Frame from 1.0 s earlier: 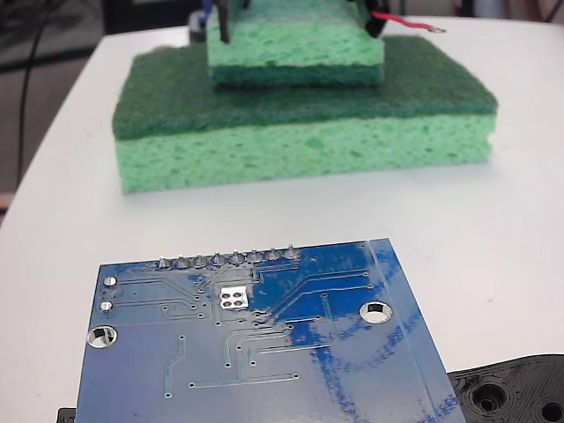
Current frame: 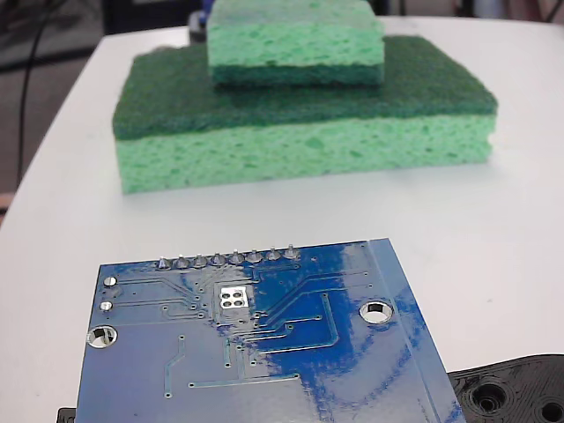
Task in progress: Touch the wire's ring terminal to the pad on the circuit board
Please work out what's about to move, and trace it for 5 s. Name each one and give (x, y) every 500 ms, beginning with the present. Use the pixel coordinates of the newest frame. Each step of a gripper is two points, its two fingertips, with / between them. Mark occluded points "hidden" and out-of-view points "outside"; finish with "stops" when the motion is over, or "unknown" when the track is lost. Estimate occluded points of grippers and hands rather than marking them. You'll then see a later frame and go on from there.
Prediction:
red wire with ring terminal: hidden hidden hidden (250, 134) (242, 213) (236, 202) (230, 169) (224, 135) hidden hidden hidden
black robot gripper: outside outside outside (37, 128)/(249, 112) (39, 176)/(243, 167) (37, 168)/(238, 158) (36, 146)/(234, 134) (34, 125)/(229, 110) outside outside outside

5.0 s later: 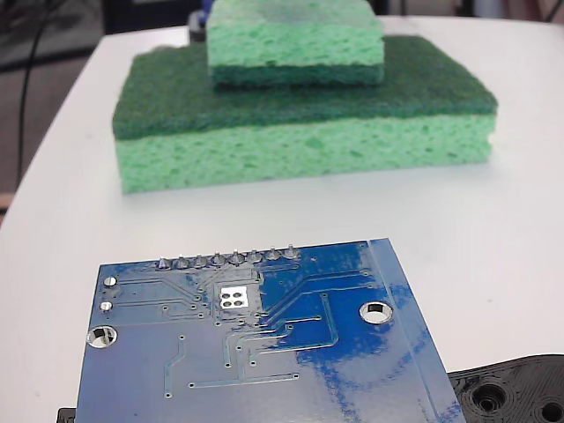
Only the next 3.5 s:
black robot gripper: outside (264, 17)/(409, 11) (237, 36)/(384, 31) (231, 40)/(378, 36) stops

